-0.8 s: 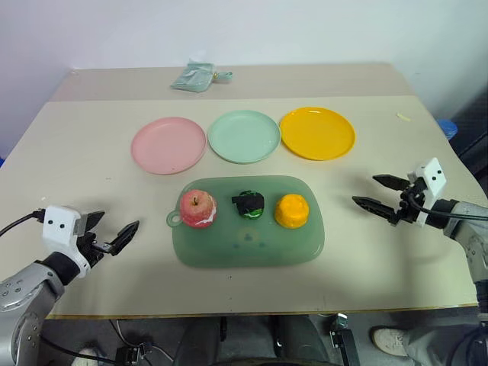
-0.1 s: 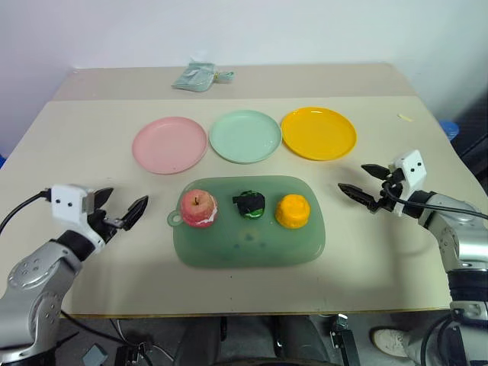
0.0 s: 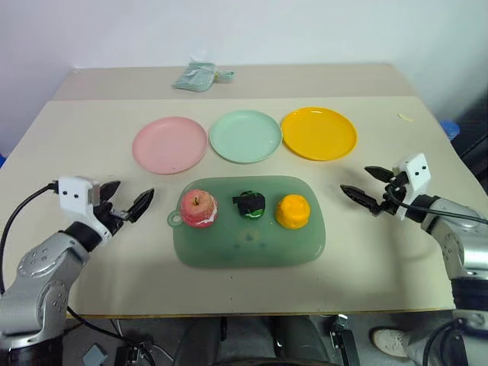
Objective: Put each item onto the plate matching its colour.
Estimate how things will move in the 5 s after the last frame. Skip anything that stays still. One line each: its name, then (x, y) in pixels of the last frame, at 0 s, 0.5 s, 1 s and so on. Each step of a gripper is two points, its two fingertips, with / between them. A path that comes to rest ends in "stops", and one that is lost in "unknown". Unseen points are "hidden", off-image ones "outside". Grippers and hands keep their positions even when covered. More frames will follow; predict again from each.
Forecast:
red apple: (198, 208) (198, 208) (188, 177) (177, 146) (167, 122) stops
green toy fruit with black tape: (249, 205) (249, 205) (249, 205) (249, 205) (249, 205) (249, 205) (248, 189) (246, 162) (244, 135) (241, 141) (242, 142)
orange fruit: (292, 211) (292, 211) (292, 211) (292, 211) (292, 211) (292, 212) (294, 213) (297, 213) (300, 213) (305, 189) (311, 158)
left gripper: (120, 181)/(154, 188) (191, 186)/(210, 213) (173, 167)/(197, 189) (155, 147)/(183, 165) (152, 150)/(181, 169) (172, 185)/(194, 208) (180, 199)/(201, 225) (181, 201)/(203, 227) (182, 203)/(204, 228) (189, 199)/(212, 224) (198, 195)/(222, 220)
right gripper: (364, 168)/(340, 185) (352, 194)/(332, 218) (321, 188)/(301, 214) (291, 182)/(271, 210) (262, 182)/(246, 213) (252, 184)/(238, 206) (245, 169)/(235, 188) (241, 144)/(233, 162) (237, 119)/(232, 136) (267, 114)/(248, 129) (293, 113)/(273, 126)

